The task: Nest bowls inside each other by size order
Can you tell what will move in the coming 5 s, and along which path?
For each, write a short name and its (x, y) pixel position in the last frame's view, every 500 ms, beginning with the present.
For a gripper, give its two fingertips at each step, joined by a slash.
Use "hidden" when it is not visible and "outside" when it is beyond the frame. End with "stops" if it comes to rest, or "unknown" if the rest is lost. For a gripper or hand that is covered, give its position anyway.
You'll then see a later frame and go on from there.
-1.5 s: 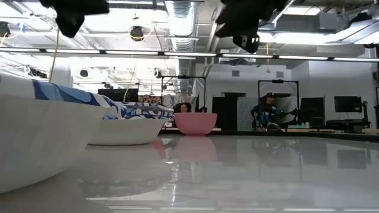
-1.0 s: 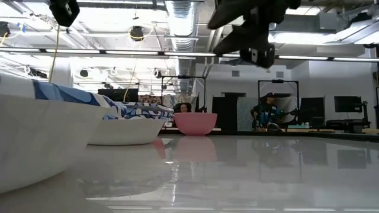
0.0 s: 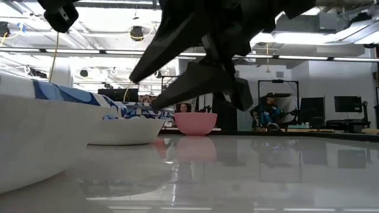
white paper bowl with blue patterned rim: (37, 131) (32, 131) (28, 130) (27, 130) (34, 127) (36, 119) (32, 83) (32, 34) (32, 12) (31, 4) (28, 2)
robot's left gripper: outside (76, 1)/outside (76, 5)/outside (75, 8)/outside (75, 9)/outside (73, 26)/(67, 15) (72, 38)/(68, 29) (72, 39)/(68, 30) (72, 39)/(67, 30) (75, 40)/(71, 31) (78, 40)/(75, 32)
robot's right gripper: (134, 78)/(154, 107) (123, 65)/(151, 104) (117, 72)/(145, 108) (52, 105)/(96, 143) (84, 143)/(110, 163) (86, 139)/(87, 139) (74, 97)/(76, 98) (60, 52)/(61, 54) (64, 40)/(66, 41) (67, 10)/(69, 12) outside

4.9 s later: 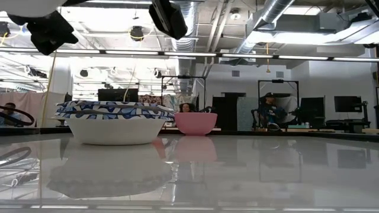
white paper bowl with blue patterned rim: (28, 2) hidden hidden hidden hidden (148, 12) (162, 9) (175, 5) (149, 4) (124, 9) (110, 38)
robot's left gripper: (77, 39)/(73, 31) (81, 40)/(78, 33) (86, 25)/(83, 16) outside outside outside outside outside outside outside outside
robot's right gripper: outside outside/(66, 1) outside outside (151, 13)/(152, 14) (156, 10)/(157, 11) (169, 11)/(169, 12) (176, 5)/(176, 6) outside (132, 18)/(132, 19) (135, 49)/(135, 49)

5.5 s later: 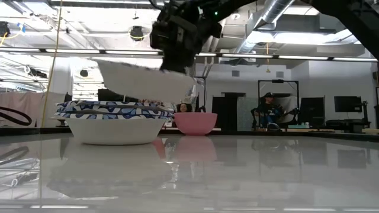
white paper bowl with blue patterned rim: (144, 80) (137, 72) (133, 72) (112, 85) (99, 92) (100, 100) (102, 108) (108, 110) stops
stack of paper bowls with blue patterned rims: (115, 122) (115, 122) (115, 122) (115, 122) (101, 122) (91, 122) (94, 123) (107, 123) stops
robot's left gripper: outside outside (159, 7)/(160, 1) outside outside (111, 11)/(111, 4) (115, 19)/(116, 13) (121, 35)/(123, 29) (122, 31)/(123, 26) outside outside
robot's right gripper: (155, 83)/(155, 83) (142, 70)/(142, 70) (151, 77)/(151, 78) (135, 79)/(135, 80) (126, 101)/(126, 101) (129, 97)/(129, 97) (136, 106)/(137, 107) (139, 84)/(145, 95) (157, 28)/(158, 38) (216, 5)/(216, 11) outside

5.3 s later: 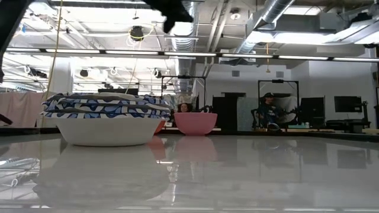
robot's left gripper: (193, 19)/(193, 19) outside outside outside (177, 22)/(177, 22) (168, 63)/(168, 62) (193, 32)/(193, 32) outside outside outside outside
robot's right gripper: outside (247, 13)/(249, 17) (215, 13)/(214, 21) (218, 20)/(219, 25) (222, 82)/(227, 86) (207, 97)/(214, 99) (212, 110)/(218, 112) (205, 110)/(210, 112) (202, 110)/(208, 112) (206, 118)/(210, 120) (209, 123)/(211, 124)

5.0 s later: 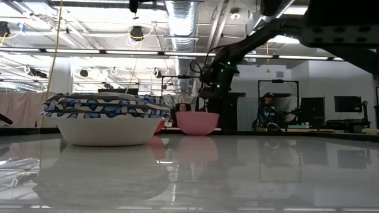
pink plastic bowl: (197, 122) (203, 122) (188, 102) (163, 92) (142, 80) (120, 69) (108, 73) (112, 80) (119, 82) (119, 91) (121, 97)
robot's left gripper: outside (158, 8)/(158, 8) (148, 21)/(148, 21) (141, 25)/(141, 25) (137, 25)/(138, 25) (129, 2)/(129, 2) outside outside outside outside outside
robot's right gripper: (209, 123)/(211, 124) (210, 123)/(210, 124) (194, 103)/(194, 103) (165, 93)/(165, 93) (148, 84)/(148, 84) (131, 77)/(131, 77) (130, 91)/(130, 91) (136, 92)/(136, 92) (143, 95)/(143, 96) (142, 100)/(143, 101) (139, 108)/(143, 110)

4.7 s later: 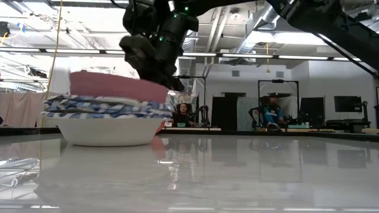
white paper bowl with blue patterned rim: (109, 112) (117, 113) stops
stack of paper bowls with blue patterned rims: (108, 123) (115, 123) stops
robot's left gripper: outside outside (98, 2)/(98, 2) outside (102, 30)/(102, 29) (99, 43)/(99, 43) (100, 50)/(100, 50) (101, 49)/(101, 49) (103, 55)/(103, 55) (104, 62)/(104, 62) (107, 71)/(107, 71)
robot's right gripper: (140, 106)/(143, 108) (140, 103)/(145, 107) (135, 96)/(141, 102) (129, 72)/(135, 80) (122, 11)/(126, 20) (138, 21)/(142, 28) (145, 35)/(147, 41) (151, 57)/(151, 62) (161, 78)/(161, 82) (170, 90)/(176, 92) (175, 90)/(182, 93)

